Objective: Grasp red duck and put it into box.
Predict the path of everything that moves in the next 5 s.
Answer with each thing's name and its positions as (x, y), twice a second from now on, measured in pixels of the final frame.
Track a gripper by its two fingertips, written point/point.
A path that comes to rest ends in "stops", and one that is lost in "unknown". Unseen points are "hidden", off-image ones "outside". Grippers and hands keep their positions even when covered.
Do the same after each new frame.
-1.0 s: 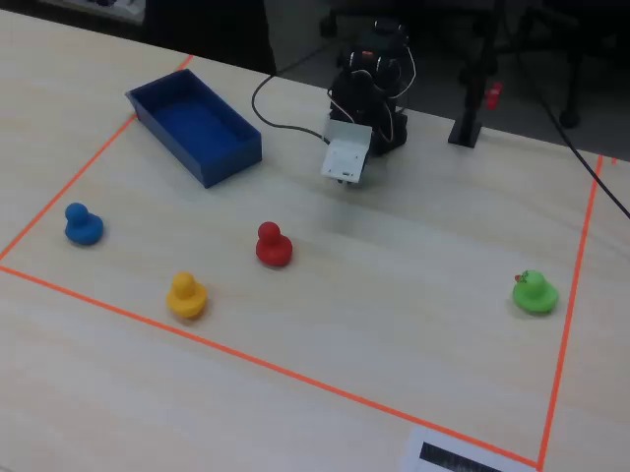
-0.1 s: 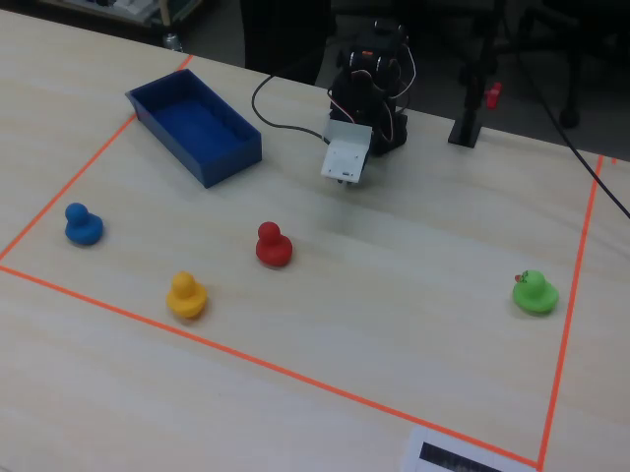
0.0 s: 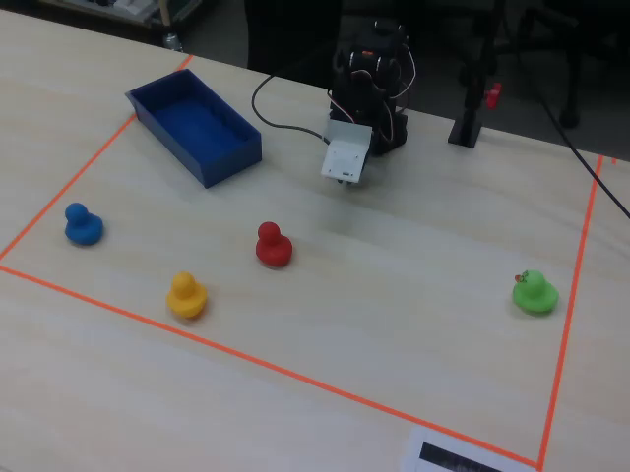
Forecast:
red duck: (274, 246) (274, 246) (274, 246) (274, 246) (274, 246) (274, 246) (274, 246) (274, 246) (270, 244) (260, 240) (250, 236)
black robot gripper: (340, 183)/(345, 184) (340, 183)/(345, 184) (340, 183)/(345, 184) (340, 183)/(346, 184) (323, 183)/(334, 186) (307, 184)/(322, 189) (287, 196)/(310, 205) (264, 215)/(298, 229) (249, 227)/(285, 242) (245, 226)/(271, 238) (241, 225)/(258, 234)

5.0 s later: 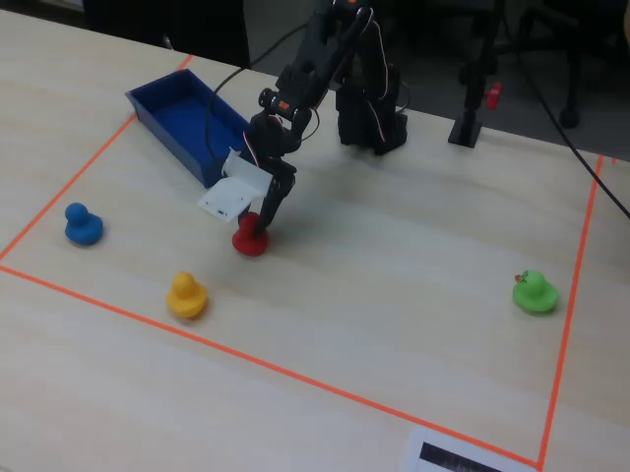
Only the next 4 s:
red duck: (250, 236) (204, 176) (173, 115) (195, 104) (201, 117) (208, 125) (205, 129) (202, 134) (201, 137)
black robot gripper: (241, 225)/(258, 234) (198, 167)/(212, 176) (170, 109)/(177, 117) (195, 96)/(196, 106) (198, 104)/(198, 116) (209, 108)/(209, 122) (259, 136)/(262, 145) (309, 163)/(315, 167) (340, 180)/(346, 181)

